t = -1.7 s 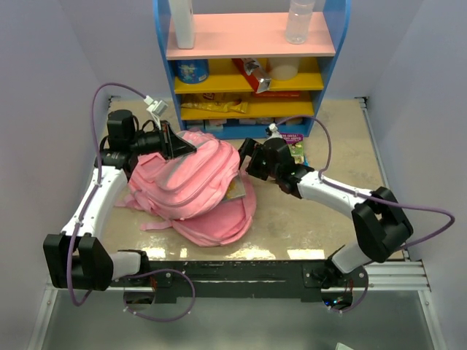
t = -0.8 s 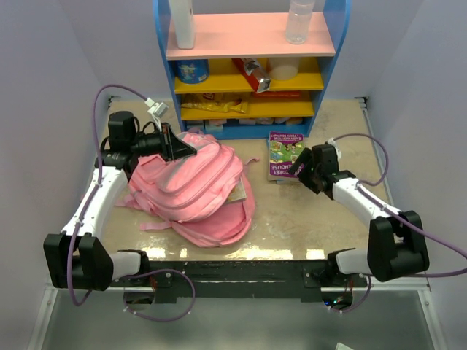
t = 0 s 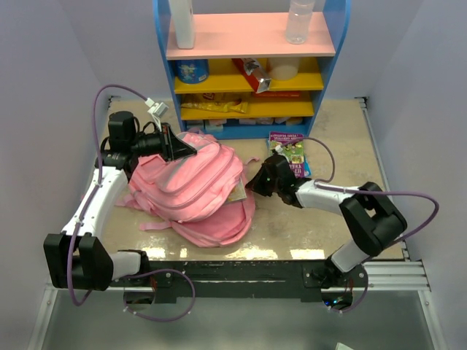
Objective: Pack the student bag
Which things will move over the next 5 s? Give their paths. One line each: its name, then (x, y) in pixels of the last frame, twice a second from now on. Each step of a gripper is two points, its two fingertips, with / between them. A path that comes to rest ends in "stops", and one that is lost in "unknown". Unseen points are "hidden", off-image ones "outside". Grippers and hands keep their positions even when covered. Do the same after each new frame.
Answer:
purple paperback book: (287, 156) (287, 156) (287, 156) (287, 156) (287, 156) (287, 156) (287, 156) (286, 155) (274, 160) (266, 172) (262, 180)
yellow book: (217, 190) (203, 196) (199, 199) (205, 198) stops
robot's right gripper: (247, 186)/(247, 186) (225, 196)/(225, 196) (227, 184)/(238, 189) (265, 178)/(276, 192) (271, 170)/(278, 187) (265, 168)/(271, 186) (269, 166)/(274, 184) (270, 171)/(273, 179) (270, 168)/(271, 172) (256, 192)/(257, 195) (261, 181)/(262, 184)

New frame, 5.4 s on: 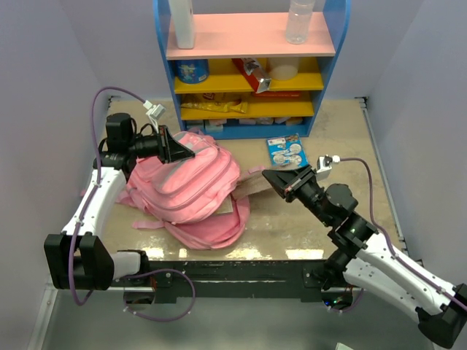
pink backpack: (188, 190) (188, 190) (188, 190) (188, 190) (186, 190) (182, 191) stops
purple paperback book: (255, 182) (283, 208) (283, 209) (282, 209) (274, 211) (259, 214) (249, 205) (235, 208) (246, 210) (257, 224) (255, 237)
yellow book: (204, 200) (204, 200) (204, 200) (204, 200) (199, 200) (188, 202) (186, 202) (185, 202) (193, 201) stops
robot's right gripper: (262, 172)/(262, 172) (257, 176)/(270, 192) (292, 178)/(312, 195) (303, 196)/(323, 212) (284, 192)/(300, 205) (273, 193)/(283, 202) (256, 181)/(262, 185) (232, 186)/(237, 189) (208, 185)/(216, 187) (255, 181)/(271, 188) (259, 216)/(272, 224)

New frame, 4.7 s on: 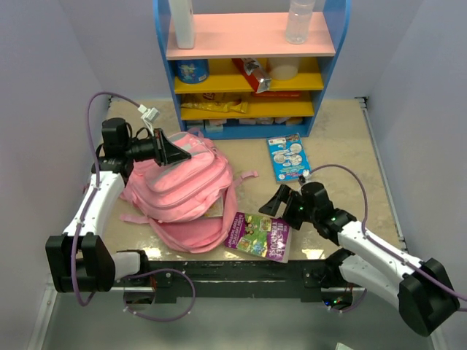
purple paperback book: (258, 237) (253, 238) (253, 235) (242, 222) (227, 210) (203, 202) (198, 201) stops
blue paperback book: (289, 158) (289, 158) (289, 158) (289, 158) (289, 158) (289, 158) (289, 158) (289, 158) (289, 158) (286, 157) (279, 160)
robot's right gripper: (259, 209)/(275, 219) (259, 221)/(267, 225) (259, 221)/(263, 221) (248, 207)/(251, 208) (236, 194)/(238, 197) (207, 185)/(210, 186) (208, 183)/(226, 187) (280, 147)/(300, 160) (296, 160)/(315, 170) (298, 166)/(304, 170) (289, 173)/(289, 173)

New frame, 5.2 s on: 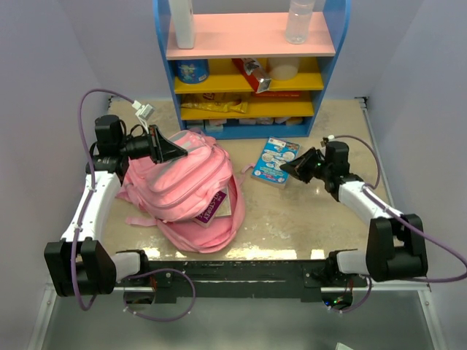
purple paperback book: (198, 201) (198, 201) (198, 201) (198, 201) (197, 201) (189, 202) (187, 202) (185, 203) (185, 203) (190, 200) (192, 197)
blue paperback book: (276, 162) (276, 162) (275, 162) (266, 163) (254, 164) (244, 167) (240, 165) (237, 165) (237, 165) (252, 157) (255, 183)
yellow book: (202, 201) (202, 201) (202, 201) (202, 201) (201, 201) (194, 202) (192, 202) (190, 203) (189, 203) (195, 202) (197, 201)
robot's left gripper: (187, 151)/(187, 151) (187, 151)/(187, 151) (187, 151)/(187, 151) (187, 150)/(187, 150) (186, 151)/(186, 151) (186, 152)/(186, 152) (186, 152)/(186, 152) (186, 152)/(186, 152) (186, 152)/(186, 152) (185, 147)/(185, 147) (184, 140)/(184, 140)
robot's right gripper: (281, 167)/(281, 167) (288, 149)/(302, 162) (287, 151)/(304, 165) (275, 154)/(281, 158) (267, 158)/(270, 161) (255, 162)/(260, 165) (248, 158)/(253, 161) (242, 161)/(248, 164) (243, 163)/(244, 164) (263, 151)/(264, 152) (270, 182)/(270, 182)

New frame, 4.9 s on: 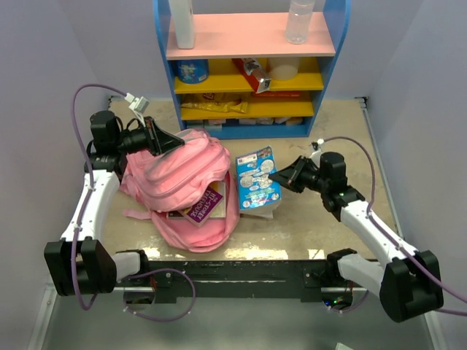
pink backpack: (181, 190) (181, 190) (182, 189) (183, 189) (185, 190) (192, 192) (196, 195) (202, 193) (207, 189) (213, 185) (217, 185)
blue paperback book: (258, 181) (238, 199) (211, 203) (193, 202) (186, 198) hidden hidden hidden hidden hidden hidden
yellow book: (197, 201) (197, 201) (199, 201) (200, 201) (202, 202) hidden hidden hidden hidden (238, 195) hidden
robot's left gripper: (184, 140)/(184, 140) (185, 140)/(185, 140) (186, 141)/(186, 141) (186, 141)/(186, 141) (189, 148)/(189, 148) (215, 188)/(215, 188) (216, 197)/(216, 197) (223, 176)/(223, 176) (226, 162)/(226, 162) (225, 157)/(228, 162) (207, 136)/(215, 149)
robot's right gripper: (270, 177)/(270, 177) (250, 193)/(250, 194) (226, 197)/(227, 198) (200, 187)/(204, 189) (228, 197)/(236, 199) (242, 210)/(245, 210) (230, 220)/(235, 220) (198, 263)/(202, 257) (207, 253)/(211, 249) (241, 225)/(247, 222) (235, 238)/(246, 232)

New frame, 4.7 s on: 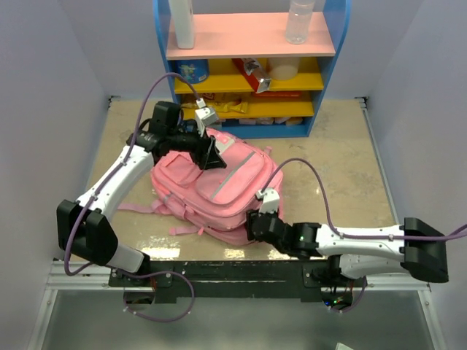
robot's left gripper: (219, 152)/(226, 165) (202, 145)/(207, 155) (175, 143)/(181, 151) (166, 146)/(174, 158) (166, 153)/(173, 164) (168, 164)/(174, 176) (171, 170)/(177, 191) (181, 191)/(180, 216) (185, 185)/(185, 209) (190, 198)/(190, 199) (192, 197)/(192, 198)
robot's right gripper: (245, 225)/(258, 221) (200, 245)/(222, 233) (180, 246)/(202, 245) (191, 230)/(202, 236) (207, 228)/(212, 231) (207, 227)/(209, 228) (197, 234)/(199, 234) (206, 241)/(207, 241) (212, 241)/(213, 241) (223, 234)/(224, 234) (233, 230)/(236, 231)

